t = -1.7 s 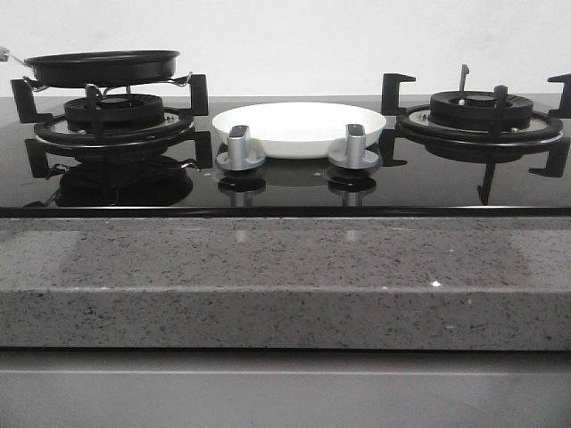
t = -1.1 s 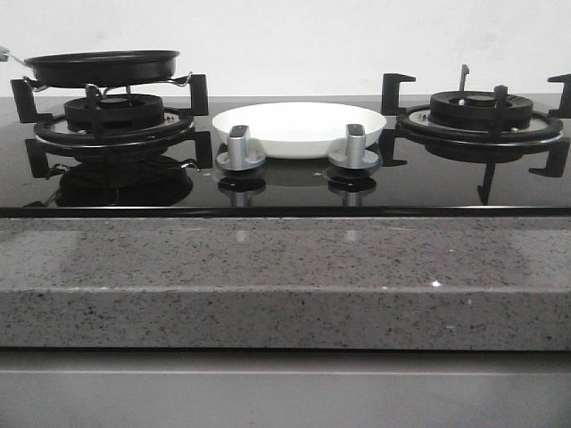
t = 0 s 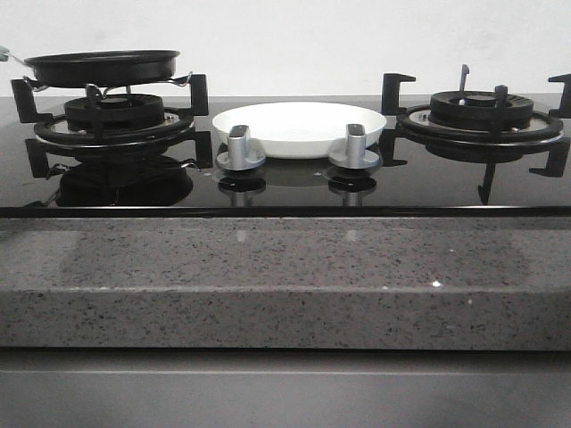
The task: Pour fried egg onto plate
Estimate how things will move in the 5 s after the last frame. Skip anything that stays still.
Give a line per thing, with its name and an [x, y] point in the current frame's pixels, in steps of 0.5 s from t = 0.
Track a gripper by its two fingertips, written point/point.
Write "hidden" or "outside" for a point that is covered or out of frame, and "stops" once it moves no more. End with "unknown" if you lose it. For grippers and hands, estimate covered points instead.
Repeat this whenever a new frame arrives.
white plate: [299, 129] [299, 129] [299, 129] [299, 129] [299, 129] [299, 129] [299, 129] [299, 129] [299, 129] [293, 90] [287, 56]
robot's right gripper: outside outside outside outside outside outside [434, 15]/[468, 26] [395, 70]/[425, 74] [372, 116]/[398, 119] [369, 112]/[372, 112] [377, 19]/[379, 20]

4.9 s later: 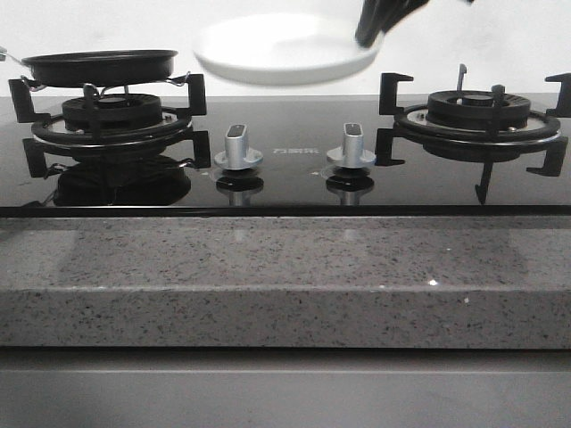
white plate: [287, 50] [288, 86] [288, 123] [288, 130] stops
robot's right gripper: [371, 43]/[373, 43] [385, 21]/[388, 22] [388, 95]/[390, 96] stops

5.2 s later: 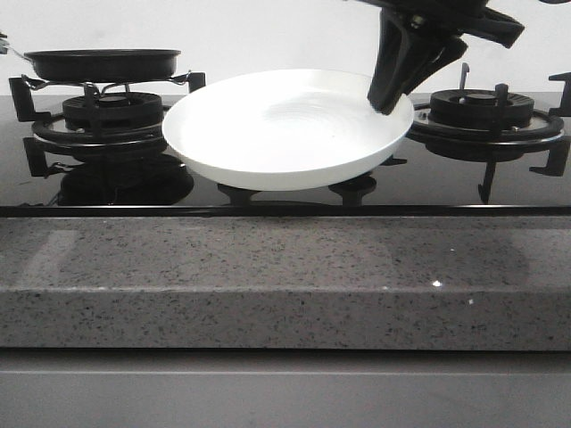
black frying pan: [102, 65] [106, 33] [109, 4] [224, 0] [245, 13] [236, 15] [219, 14] [136, 16] [100, 34] [105, 62] [105, 66]
fried egg: hidden hidden hidden [234, 2] [241, 18] [255, 59] [272, 107] [275, 117] stops

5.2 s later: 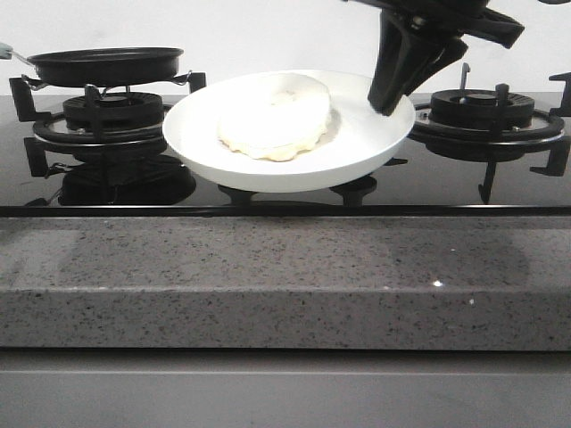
white plate: [289, 131] [289, 131] [289, 131] [289, 131] [289, 131] [289, 131] [295, 83] [295, 99] [293, 125] stops
fried egg: [275, 117] [275, 117] [275, 117] [275, 117] [275, 117] [275, 117] [284, 72] [288, 89] [287, 116] stops
robot's right gripper: [388, 96]/[391, 97] [388, 96]/[391, 97] [388, 96]/[391, 97] [388, 96]/[391, 97] [388, 97]/[391, 97] [388, 97]/[391, 97] [389, 38]/[392, 38] [379, 93]/[381, 94] [375, 110]/[392, 116] [406, 29]/[428, 34] outside

